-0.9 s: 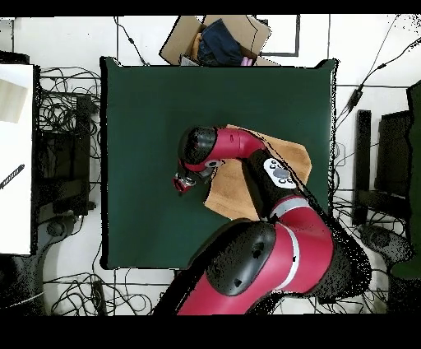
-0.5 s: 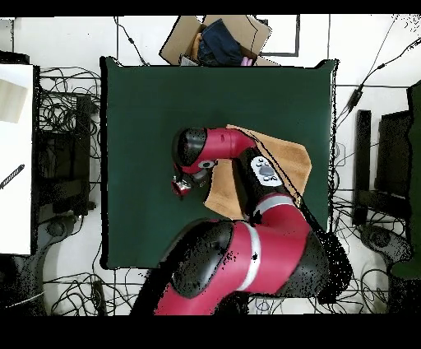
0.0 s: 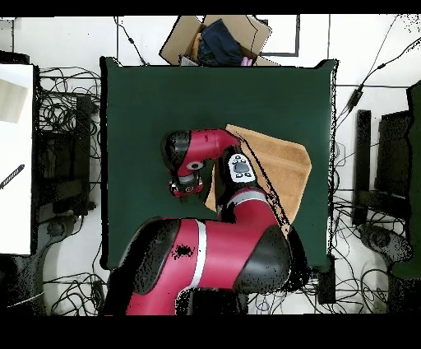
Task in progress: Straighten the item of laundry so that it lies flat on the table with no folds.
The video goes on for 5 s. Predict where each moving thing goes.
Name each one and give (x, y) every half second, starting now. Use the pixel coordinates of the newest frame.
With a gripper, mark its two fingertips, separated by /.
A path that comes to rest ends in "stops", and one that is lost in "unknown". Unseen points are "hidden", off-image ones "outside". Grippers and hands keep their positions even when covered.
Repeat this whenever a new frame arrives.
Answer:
gripper: (186, 202)/(197, 199) (186, 201)/(197, 199) (186, 201)/(197, 198) (191, 195)/(202, 193) (195, 194)/(207, 192) (199, 194)/(210, 192) (200, 190)/(211, 188) (201, 189)/(212, 187) stops

